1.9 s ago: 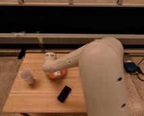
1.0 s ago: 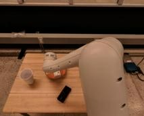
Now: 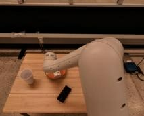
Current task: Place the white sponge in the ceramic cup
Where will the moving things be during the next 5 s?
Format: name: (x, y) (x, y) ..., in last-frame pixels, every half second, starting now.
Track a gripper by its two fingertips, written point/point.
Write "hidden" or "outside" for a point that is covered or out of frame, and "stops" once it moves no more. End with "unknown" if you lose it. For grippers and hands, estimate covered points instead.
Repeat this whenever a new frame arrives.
white sponge: hidden hidden hidden (86, 72) (86, 72) (86, 72) (86, 72) (86, 72) (85, 72) (84, 71) (77, 69)
robot's right gripper: (47, 73)/(60, 68) (47, 73)/(60, 68) (48, 72)/(61, 67) (55, 68)/(69, 64) (67, 65)/(81, 64) (74, 66)/(88, 66) (78, 69)/(91, 69) (79, 69)/(92, 70) (79, 70)/(91, 70) (82, 70)/(87, 70) (77, 68)/(78, 68)

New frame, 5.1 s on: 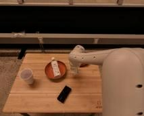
white sponge: (75, 69) (64, 68) (57, 67) (49, 66) (46, 66) (46, 66) (43, 67) (36, 67) (29, 70) (26, 72) (25, 73)
robot's right gripper: (74, 67)/(75, 67) (64, 65)/(65, 65) (53, 65)/(54, 64) (46, 63)/(47, 63) (43, 64)/(43, 63) (42, 64)/(43, 63) (38, 63)/(39, 62) (31, 65)/(31, 64) (25, 67)/(25, 66) (19, 70)/(20, 69) (16, 72)/(18, 70)

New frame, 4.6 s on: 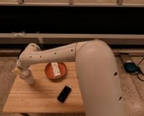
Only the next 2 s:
robot's right gripper: (18, 70)/(19, 69) (16, 73)/(18, 69) (14, 76)/(22, 64) (14, 78)/(23, 64) (14, 77)/(24, 64)

